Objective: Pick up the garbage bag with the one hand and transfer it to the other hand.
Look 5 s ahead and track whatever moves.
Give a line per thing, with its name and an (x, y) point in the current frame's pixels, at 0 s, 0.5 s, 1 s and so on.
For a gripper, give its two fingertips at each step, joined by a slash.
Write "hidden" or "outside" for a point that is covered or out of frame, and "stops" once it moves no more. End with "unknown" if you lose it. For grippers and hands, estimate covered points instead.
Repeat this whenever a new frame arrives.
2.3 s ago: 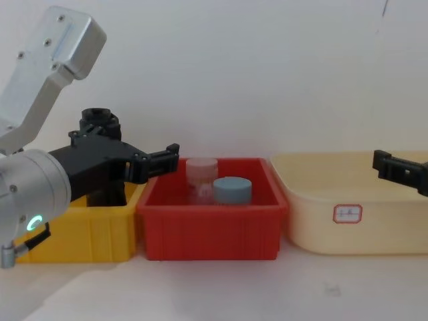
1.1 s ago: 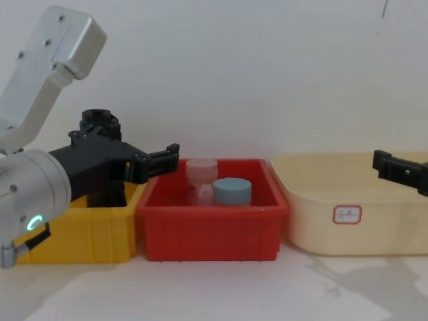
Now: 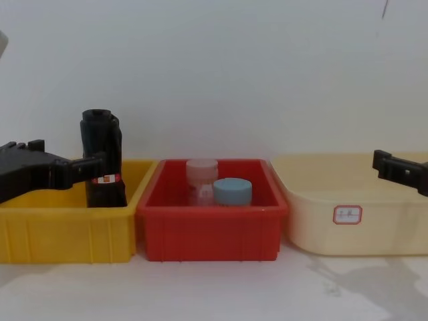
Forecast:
black garbage bag roll: (104, 177) (106, 177) (109, 176) (108, 176) (107, 176) (99, 152) (95, 112) (139, 85) (186, 68) (215, 70) (235, 80)
left gripper: (102, 162)/(37, 147) (110, 162)/(51, 148) (119, 161)/(65, 148) (124, 160)/(78, 150) (128, 160)/(91, 152) (123, 136)/(89, 129) (120, 96)/(86, 89) (163, 66)/(129, 64) (209, 45)/(175, 48) (237, 47)/(205, 49) (257, 56)/(225, 58)
right gripper: (379, 160)/(427, 150) (379, 160)/(427, 150) (379, 160)/(427, 150) (379, 160)/(427, 150) (379, 160)/(427, 150) (363, 159)/(416, 147) (334, 157)/(389, 142) (291, 146)/(338, 125) (267, 137)/(312, 115) (260, 145)/(305, 123) (251, 148)/(289, 123)

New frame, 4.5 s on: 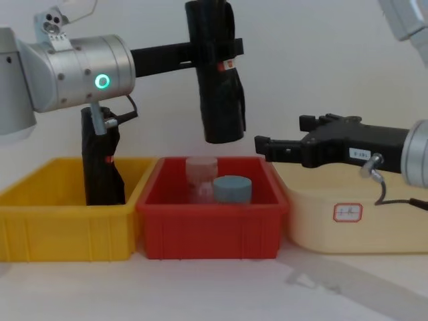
black garbage bag roll: (217, 70) (237, 80) (248, 83) (258, 84) (261, 84) (263, 82) (281, 80) (306, 78) (334, 86) (357, 131) (367, 171)
left gripper: (239, 47)/(207, 49) (259, 56)/(227, 59) (271, 58)/(238, 61) (281, 60)/(248, 62) (284, 61)/(251, 63) (289, 61)/(250, 64) (278, 51)/(235, 55) (259, 35)/(213, 42) (235, 27)/(189, 35) (206, 52)/(165, 57) (184, 96)/(149, 96)
right gripper: (259, 145)/(304, 124) (250, 148)/(288, 123) (238, 141)/(274, 121) (228, 133)/(262, 118) (237, 129)/(263, 118) (241, 126)/(264, 118) (257, 123)/(281, 115) (280, 119)/(306, 113) (308, 125)/(336, 120) (330, 138)/(360, 132) (336, 142)/(373, 135)

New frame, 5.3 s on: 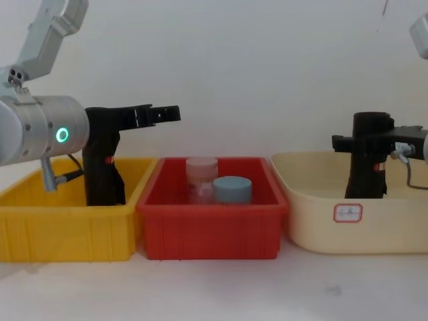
left gripper: (176, 113)/(144, 112) (172, 121)/(143, 119) (170, 125)/(142, 124) stops
right gripper: (336, 143)/(381, 135) (342, 117)/(390, 103) (334, 98)/(383, 78) (308, 91)/(353, 62) (260, 107)/(302, 84) (216, 123)/(259, 107) (198, 146)/(239, 127) (198, 168)/(234, 143) (201, 164)/(237, 144) (198, 159)/(236, 145) (198, 170)/(235, 155)

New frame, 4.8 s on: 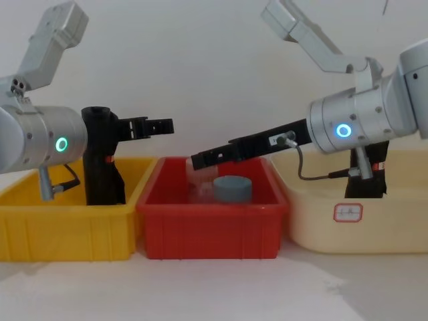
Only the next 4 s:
toothpick jar with blue lid: (232, 209) (232, 209) (232, 209) (232, 187) (231, 164) (266, 114) (327, 188) stops
right gripper: (195, 162)/(233, 147) (202, 183)/(237, 168) (207, 197)/(241, 181) (208, 171)/(240, 158) (210, 145)/(239, 136) (248, 95)/(278, 87) (294, 105)/(329, 98) (309, 94)/(350, 83) (278, 90)/(326, 75)

